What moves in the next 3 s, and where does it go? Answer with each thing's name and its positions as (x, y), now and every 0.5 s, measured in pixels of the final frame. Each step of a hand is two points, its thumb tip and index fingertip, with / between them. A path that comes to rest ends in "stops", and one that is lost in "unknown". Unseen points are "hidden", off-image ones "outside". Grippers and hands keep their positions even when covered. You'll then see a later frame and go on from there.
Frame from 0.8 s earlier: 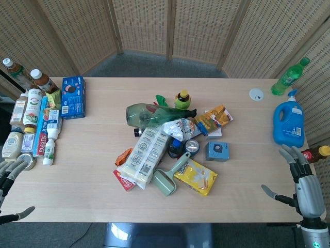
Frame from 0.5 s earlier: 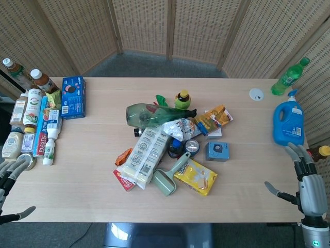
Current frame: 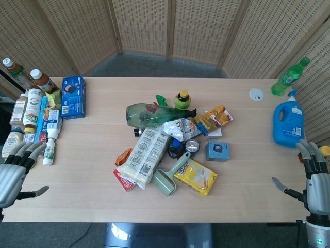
translucent green spray bottle: (157, 115) (157, 115) (157, 115) (157, 115) (157, 115) (153, 111) (147, 91)
left robot hand: (48, 187)/(46, 145) (87, 161)/(92, 121) (119, 141)/(127, 104) (138, 134)/(143, 99) (141, 132)/(144, 99) (134, 125)/(139, 95) (123, 108)/(127, 73)

